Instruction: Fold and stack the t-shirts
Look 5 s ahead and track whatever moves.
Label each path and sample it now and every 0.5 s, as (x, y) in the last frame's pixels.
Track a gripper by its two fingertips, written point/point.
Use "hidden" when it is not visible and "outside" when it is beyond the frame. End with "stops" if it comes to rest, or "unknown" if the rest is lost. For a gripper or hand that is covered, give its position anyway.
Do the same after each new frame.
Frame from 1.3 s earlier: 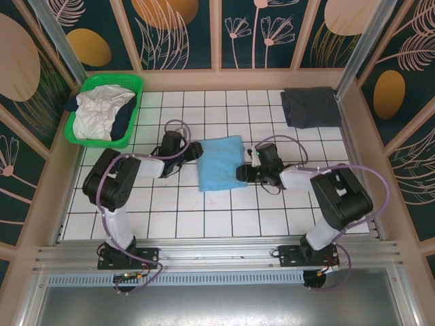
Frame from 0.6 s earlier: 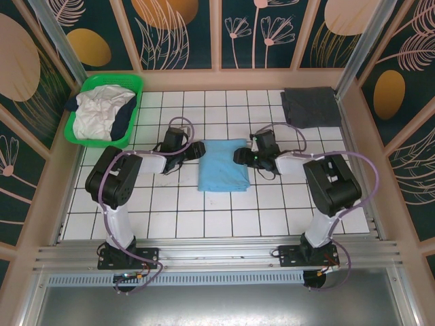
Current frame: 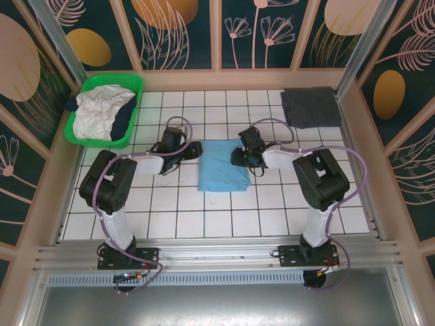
light blue folded t-shirt: (224, 165) (235, 158) (257, 134) (277, 122) (306, 104) (312, 100) stops
robot's left gripper: (187, 149)/(199, 147) (172, 144)/(186, 141) (163, 143)/(179, 141) (160, 144)/(176, 142) (159, 145)/(175, 144) (156, 147)/(172, 145) (157, 147)/(173, 146) (158, 147)/(174, 146) stops
robot's right gripper: (234, 160)/(243, 161) (246, 149)/(247, 149) (266, 126)/(267, 126) (284, 107)/(284, 107) (318, 91)/(319, 91) (326, 89)/(326, 89) (328, 90)/(328, 90) (328, 90)/(340, 94) (293, 111)/(308, 108) (293, 116)/(306, 112) (296, 123)/(310, 119)

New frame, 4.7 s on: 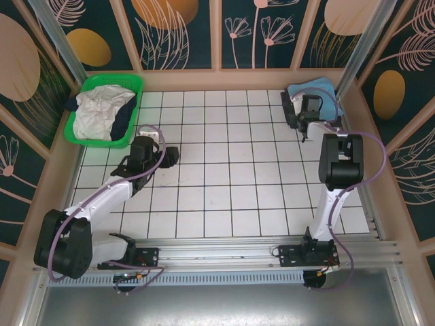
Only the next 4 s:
robot's left gripper: (157, 150)/(174, 149) (158, 150)/(175, 149) (158, 150)/(175, 150) (158, 150)/(175, 150) (155, 150)/(177, 149) (124, 137)/(150, 132) (109, 161)/(133, 153) (110, 153)/(134, 146) (110, 152)/(134, 144)
robot's right gripper: (294, 117)/(308, 113) (299, 125)/(311, 121) (301, 116)/(302, 115) (290, 119)/(299, 114) (306, 103)/(322, 104) (289, 135)/(312, 138) (296, 147)/(319, 152) stops

